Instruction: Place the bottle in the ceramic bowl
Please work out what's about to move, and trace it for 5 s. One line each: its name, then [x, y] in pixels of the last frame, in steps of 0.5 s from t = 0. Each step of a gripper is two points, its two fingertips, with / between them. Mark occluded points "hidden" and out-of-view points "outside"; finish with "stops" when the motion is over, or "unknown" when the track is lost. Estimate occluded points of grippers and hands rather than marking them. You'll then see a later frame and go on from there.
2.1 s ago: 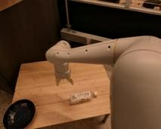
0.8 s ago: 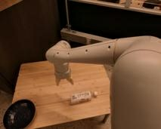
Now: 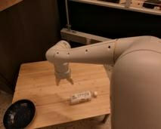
robot's right gripper: [57, 84]/[73, 82] [57, 84]/[73, 82] [60, 82]/[73, 74] [66, 77]/[73, 66] [67, 77]/[72, 65] [76, 85]/[74, 72] [83, 89]/[76, 77] [82, 93]/[75, 80] [80, 101]/[74, 88] [79, 101]/[73, 89] [77, 104]/[71, 92]

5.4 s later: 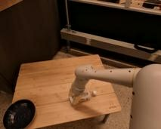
white labeled plastic bottle: [82, 97] [73, 94] [64, 91] [45, 87] [20, 98] [8, 108] [7, 109] [9, 114] [12, 119] [10, 122] [11, 123]
robot's right gripper: [74, 103]/[69, 95] [64, 101]/[63, 100] [55, 97]/[54, 96] [38, 91]/[37, 90] [14, 103]/[13, 103] [0, 116]/outside [0, 116]/outside [1, 119]/outside [9, 127]/[7, 127] outside outside

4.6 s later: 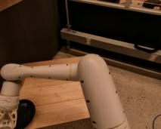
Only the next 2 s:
white labeled plastic bottle: [9, 123] [11, 123] [12, 123] [15, 121] [17, 120]

